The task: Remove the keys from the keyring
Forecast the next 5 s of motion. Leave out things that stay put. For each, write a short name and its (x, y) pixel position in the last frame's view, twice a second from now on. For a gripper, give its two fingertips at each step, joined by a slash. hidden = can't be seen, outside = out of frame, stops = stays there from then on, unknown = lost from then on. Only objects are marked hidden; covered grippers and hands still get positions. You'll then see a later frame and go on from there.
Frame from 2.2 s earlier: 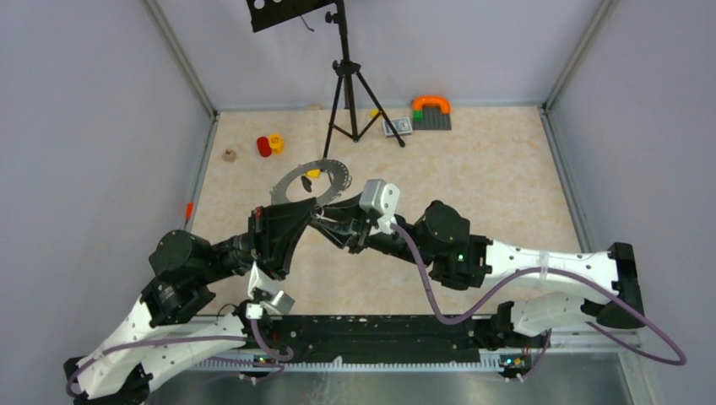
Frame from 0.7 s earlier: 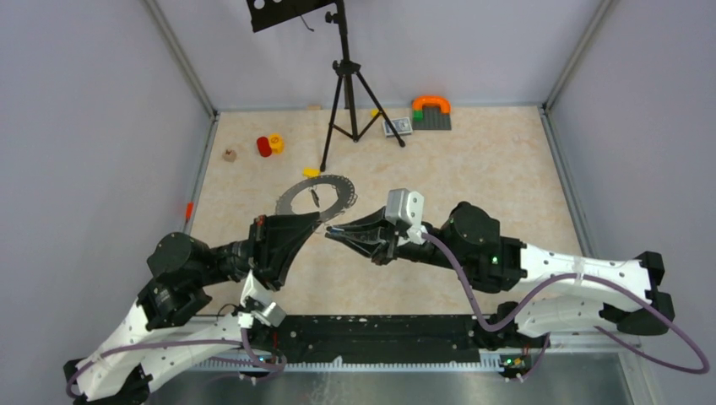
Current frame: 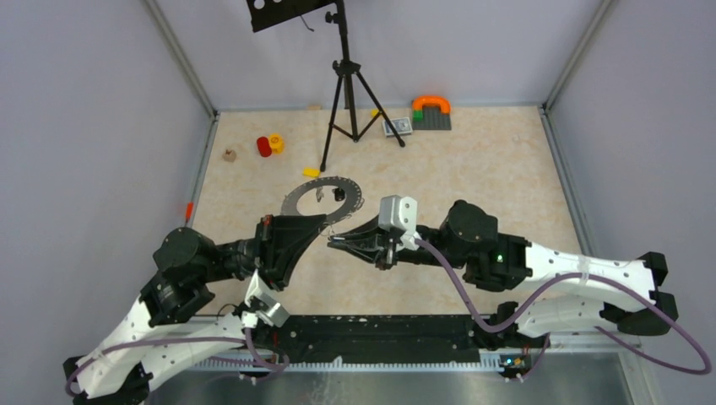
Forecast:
large metal keyring with keys: (322, 201) (324, 202) (323, 205) (321, 207) (320, 210) (321, 214) (322, 217) (321, 218) (320, 218) stops
robot's left gripper: (330, 220)/(330, 220) (333, 223)/(333, 223) (330, 224)/(330, 224) (328, 225)/(328, 225) (324, 221)/(324, 221) (330, 224)/(330, 224) (332, 228)/(332, 228) (332, 230)/(332, 230) (331, 231)/(331, 231) stops
robot's right gripper: (329, 242)/(329, 242) (328, 250)/(328, 250) (333, 239)/(333, 239) (334, 238)/(334, 237) (360, 239)/(363, 216) (350, 238)/(350, 223) (331, 253)/(328, 242) (326, 236)/(325, 232) stops

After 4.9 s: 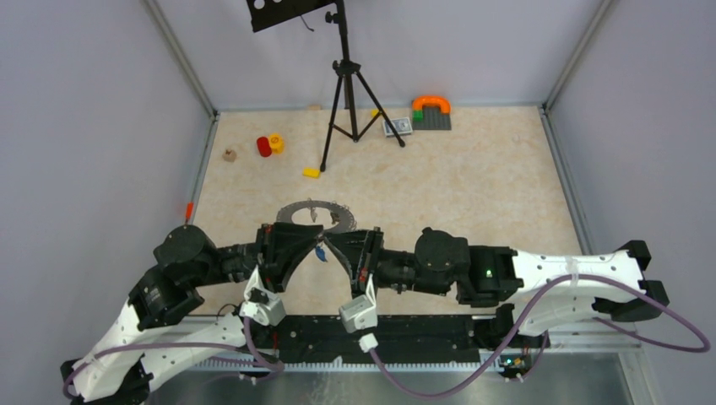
large metal keyring with keys: (315, 218) (332, 244) (347, 251) (354, 246) (363, 256) (371, 265) (367, 264) stops
robot's left gripper: (326, 230)/(327, 235) (326, 229)/(327, 235) (326, 230)/(327, 236) (325, 229)/(327, 239) (307, 202)/(325, 250) (309, 194)/(329, 243) (314, 199)/(330, 250) (346, 208)/(352, 255) (334, 207)/(342, 257) (334, 207)/(341, 255) (354, 216)/(355, 261)
robot's right gripper: (325, 238)/(325, 238) (330, 234)/(330, 234) (341, 229)/(341, 229) (348, 229)/(348, 229) (370, 232)/(370, 232) (368, 244)/(368, 244) (368, 249)/(368, 249) (364, 250)/(364, 250) stops

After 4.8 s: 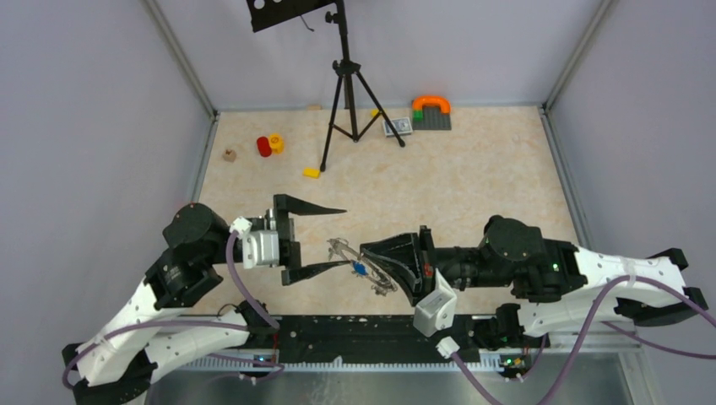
large metal keyring with keys: (362, 265) (362, 271) (364, 275) (361, 271) (364, 274) (365, 277) (364, 275) (363, 276) (358, 279) (363, 276) (356, 262)
robot's left gripper: (350, 213)/(353, 259) (362, 225)/(360, 265) (364, 228)/(360, 272) (359, 240)/(356, 271) (361, 246)/(359, 265) (365, 247)/(361, 269) (365, 249)/(361, 271) (368, 251)/(362, 274) (368, 256)/(364, 273) (366, 261)/(364, 268) (362, 259)/(362, 259)

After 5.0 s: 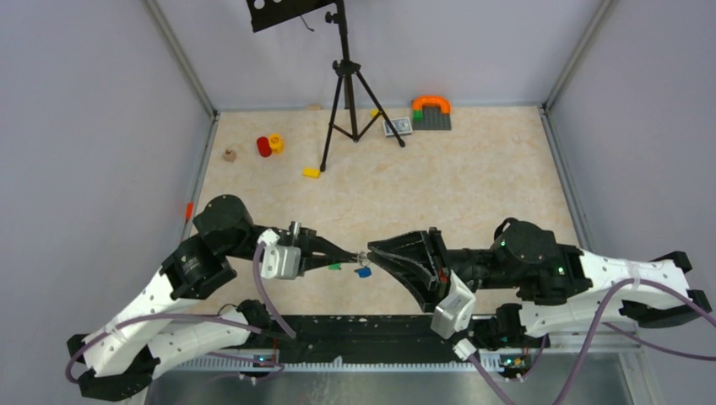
large metal keyring with keys: (356, 261) (352, 235) (342, 212) (332, 202) (333, 203) (333, 203) (336, 214) (357, 231) (384, 226) (419, 276) (434, 296)
robot's left gripper: (362, 259)/(362, 259) (352, 240)/(352, 240) (344, 222)/(344, 222) (340, 221)/(340, 221) (340, 224)/(340, 224) (340, 224)/(340, 224) (343, 224)/(343, 225) (345, 205)/(346, 245) (318, 194)/(335, 245) (312, 187)/(334, 235) (314, 194)/(333, 244)
robot's right gripper: (368, 256)/(369, 250) (379, 241)/(381, 233) (368, 226)/(375, 204) (349, 223)/(355, 206) (341, 222)/(347, 210) (341, 227)/(344, 220) (343, 226)/(343, 226) (356, 207)/(356, 207) (375, 203)/(375, 203) (439, 253)/(439, 253) (452, 292)/(452, 292)

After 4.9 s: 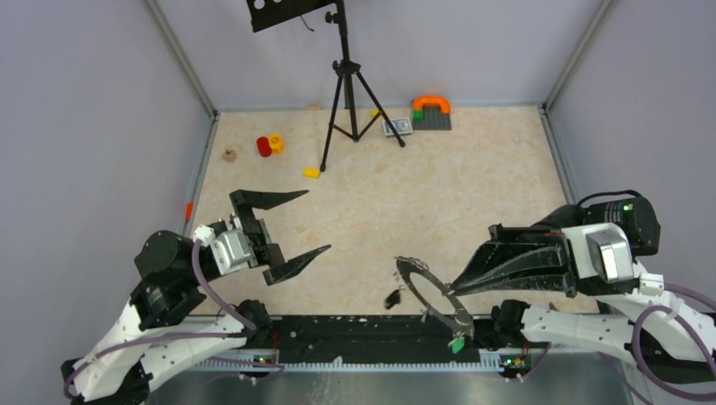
large metal keyring with keys: (434, 296) (432, 293) (416, 285) (399, 277) (386, 270) (387, 268) (391, 264) (390, 266) (392, 262) (387, 256) (381, 253)
robot's left gripper: (313, 193)/(332, 242) (329, 206)/(337, 260) (371, 217)/(361, 270) (391, 227)/(373, 276) (396, 235)/(380, 271) (396, 240)/(384, 268) (398, 245)/(390, 261) (394, 254)/(394, 254) (400, 249)/(400, 250) (401, 247)/(401, 248) (379, 247)/(379, 247)
robot's right gripper: (452, 290)/(452, 290) (428, 281)/(428, 281) (404, 278)/(404, 278) (399, 271)/(399, 271) (388, 258)/(388, 258) (393, 249)/(393, 249) (390, 246)/(390, 246) (391, 247)/(391, 247) (399, 251)/(399, 245) (410, 250)/(410, 234) (395, 232)/(396, 217)

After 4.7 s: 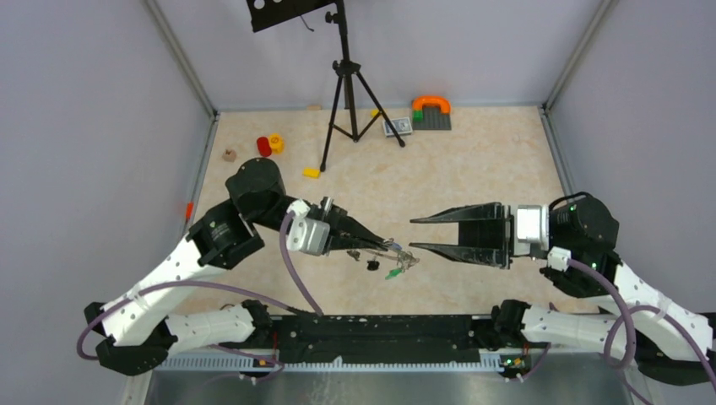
large metal keyring with keys: (384, 253) (378, 253) (372, 254) (368, 254) (368, 254) (368, 254) (367, 252) (364, 250) (358, 247) (353, 244) (351, 246)
robot's left gripper: (390, 247)/(390, 247) (376, 252)/(376, 252) (375, 254)/(375, 254) (374, 254)/(374, 254) (374, 252)/(374, 253) (374, 252)/(374, 253) (371, 251)/(371, 252) (366, 249)/(366, 249) (362, 242)/(362, 242) (353, 243)/(353, 243) (351, 245)/(351, 245)
robot's right gripper: (409, 240)/(409, 223) (378, 233)/(379, 219) (379, 248)/(378, 232) (382, 269)/(379, 254) (390, 275)/(385, 258) (384, 270)/(379, 250) (379, 281)/(373, 262) (393, 270)/(390, 249) (399, 219)/(406, 199) (400, 184)/(419, 174) (404, 196)/(428, 193)

